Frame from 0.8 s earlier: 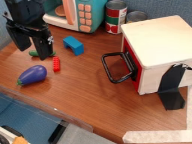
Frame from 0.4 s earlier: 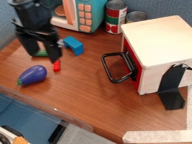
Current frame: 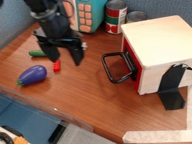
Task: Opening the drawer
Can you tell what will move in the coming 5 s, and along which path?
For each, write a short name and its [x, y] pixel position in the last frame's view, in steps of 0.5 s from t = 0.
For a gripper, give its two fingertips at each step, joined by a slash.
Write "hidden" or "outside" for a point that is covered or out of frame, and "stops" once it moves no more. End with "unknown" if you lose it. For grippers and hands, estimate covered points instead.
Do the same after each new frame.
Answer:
wooden drawer with red front and black handle: [149, 60] [149, 60] [149, 60] [149, 60] [149, 60] [148, 60] [142, 61] [136, 62] [127, 64] [118, 66] [113, 67]
black robot gripper: [55, 61]/[78, 65] [77, 67]/[101, 67] [88, 67]/[111, 63] [96, 69]/[119, 63] [101, 74]/[119, 69] [102, 77]/[115, 75] [95, 76]/[104, 75] [88, 76]/[94, 76] [78, 79]/[85, 78] [69, 82]/[76, 80] [64, 83]/[70, 82]

